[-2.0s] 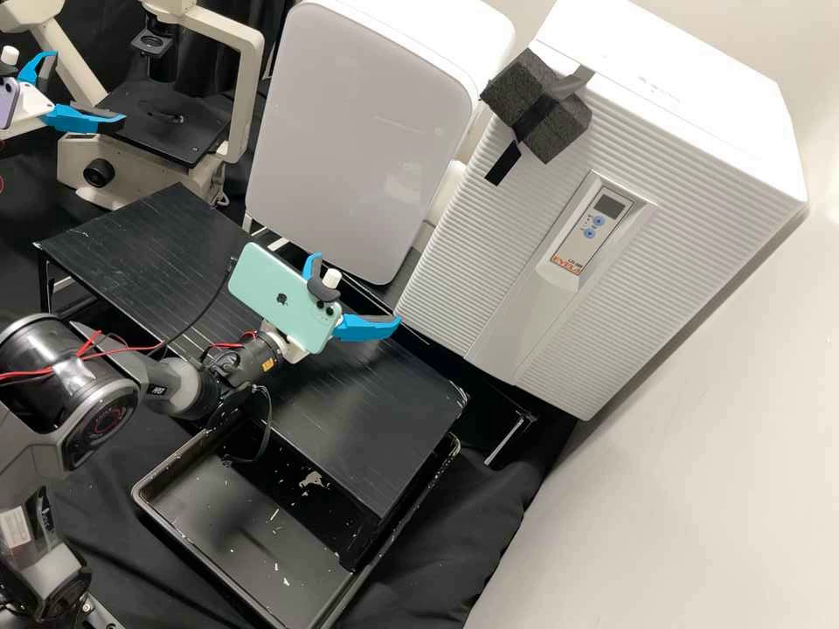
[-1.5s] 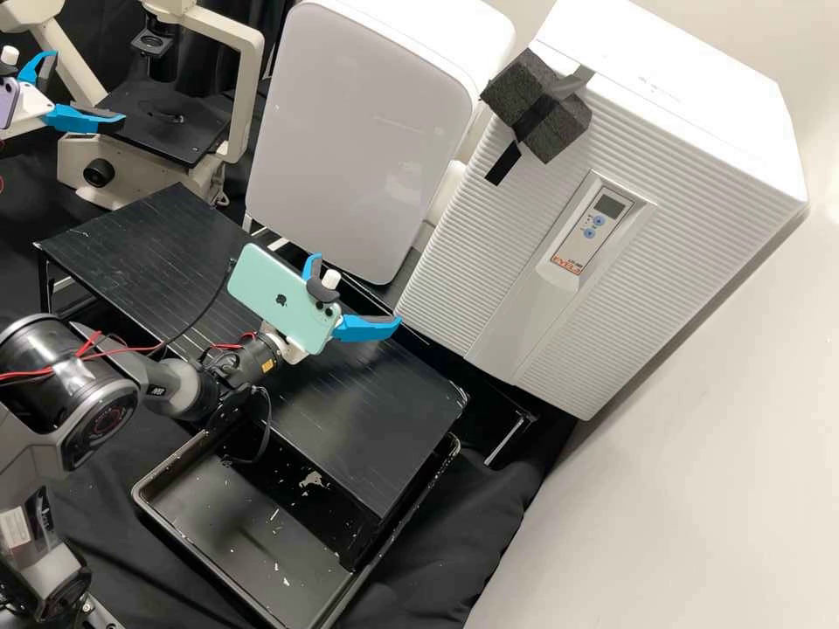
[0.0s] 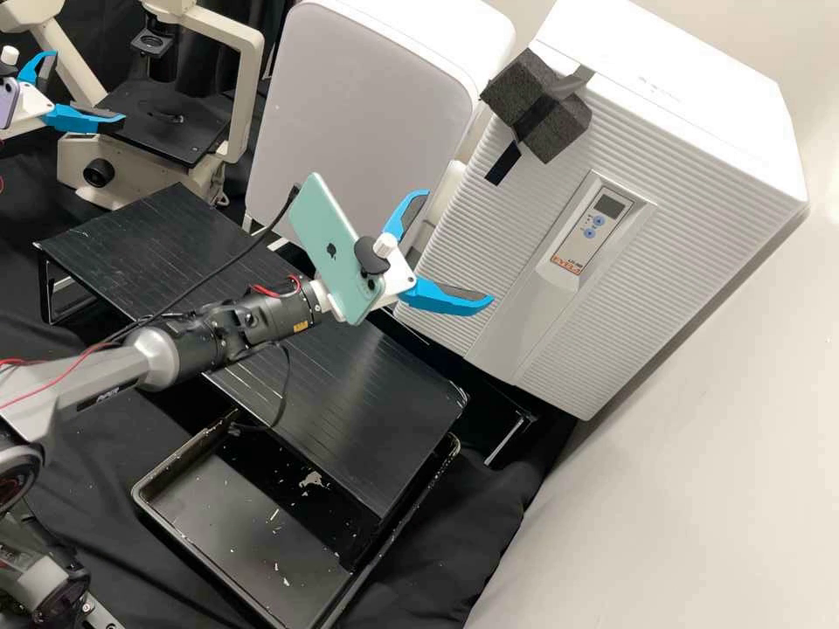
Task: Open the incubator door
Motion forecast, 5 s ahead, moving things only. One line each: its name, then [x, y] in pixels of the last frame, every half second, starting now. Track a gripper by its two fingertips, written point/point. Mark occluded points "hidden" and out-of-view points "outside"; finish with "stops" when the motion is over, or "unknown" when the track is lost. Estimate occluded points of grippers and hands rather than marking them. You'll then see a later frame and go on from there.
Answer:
right gripper: [429, 191]/[494, 299] [405, 144]/[471, 249] [400, 143]/[463, 239] [406, 154]/[465, 244] [413, 165]/[467, 249] [421, 170]/[473, 250] [432, 167]/[485, 245] [438, 170]/[490, 245] [442, 175]/[492, 247] [447, 180]/[494, 247] [455, 185]/[494, 240]

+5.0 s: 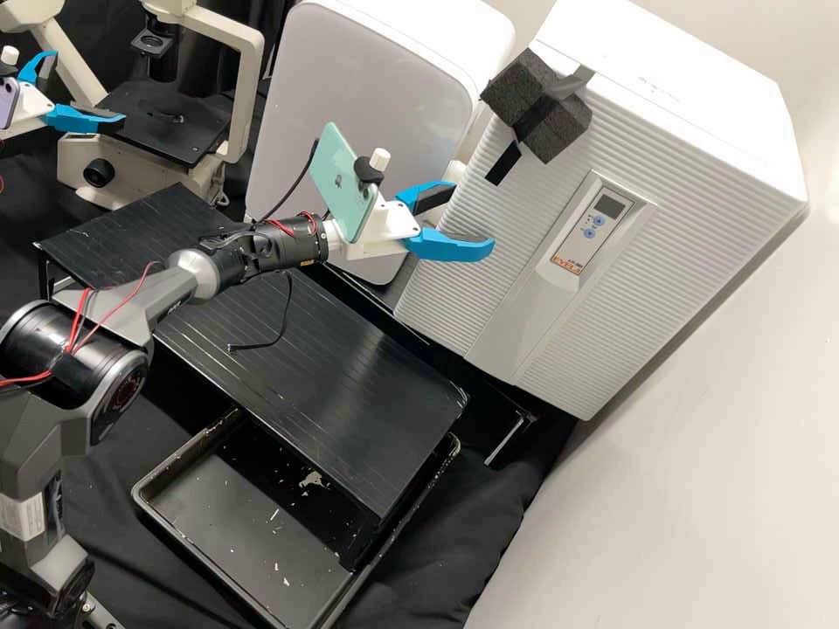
white ribbed incubator door: [577, 254] [577, 254] [577, 254] [577, 254] [577, 254] [576, 258] [576, 263] [576, 270] [588, 297] [627, 358] [598, 318]
right gripper: [455, 185]/[494, 240] [455, 185]/[491, 234] [454, 188]/[489, 233] [454, 192]/[488, 233] [454, 193]/[488, 233] [452, 201]/[484, 240] [448, 214]/[479, 251] [446, 231]/[473, 266] [453, 274]/[466, 303] [461, 320]/[466, 338] [420, 219]/[440, 247]

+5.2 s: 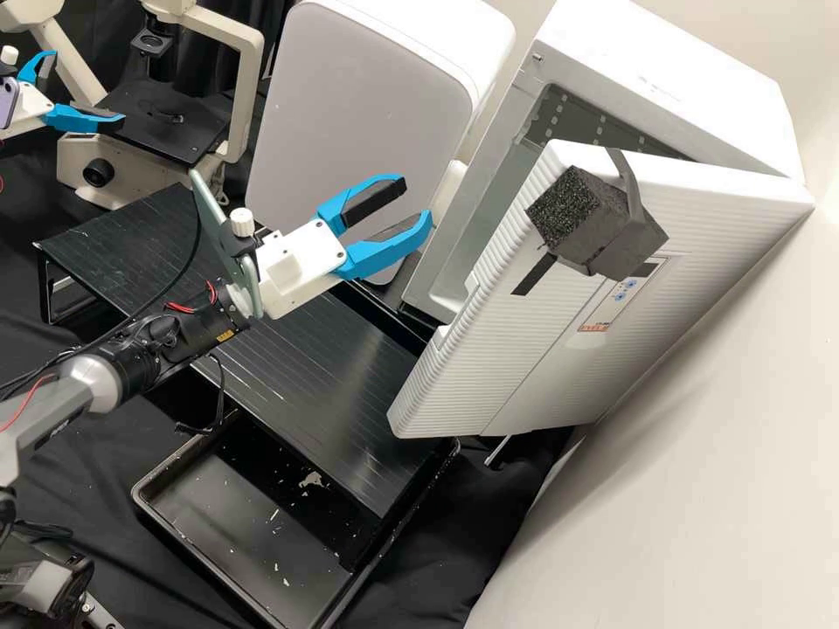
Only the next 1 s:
right gripper: [404, 178]/[430, 211] [428, 218]/[455, 274] [442, 241]/[469, 312]

